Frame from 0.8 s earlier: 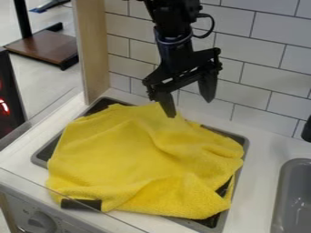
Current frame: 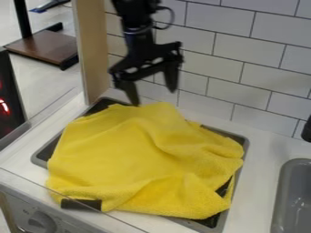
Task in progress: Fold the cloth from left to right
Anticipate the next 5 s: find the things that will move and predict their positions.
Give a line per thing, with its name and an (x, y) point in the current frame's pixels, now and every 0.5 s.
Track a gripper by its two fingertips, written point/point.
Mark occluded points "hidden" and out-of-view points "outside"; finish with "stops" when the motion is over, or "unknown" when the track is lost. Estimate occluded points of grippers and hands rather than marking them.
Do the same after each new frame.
yellow cloth: (142, 162) (142, 162) (142, 162) (142, 162) (140, 159) (138, 156) (136, 152) (144, 153) (158, 157) (162, 161) (163, 163)
black robot gripper: (137, 106)/(173, 92) (94, 111)/(132, 100) (66, 123)/(102, 117) (55, 133)/(90, 130) (63, 126)/(90, 124) (73, 115)/(91, 113) (83, 105)/(91, 103) (120, 110)/(125, 108) (175, 125)/(180, 124) (181, 163)/(187, 163) (173, 181)/(190, 186)

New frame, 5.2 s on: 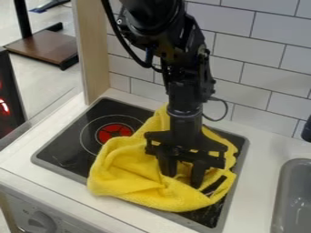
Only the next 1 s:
black robot gripper: (169, 179)/(195, 188) (167, 156)/(203, 165) (165, 132)/(211, 142)

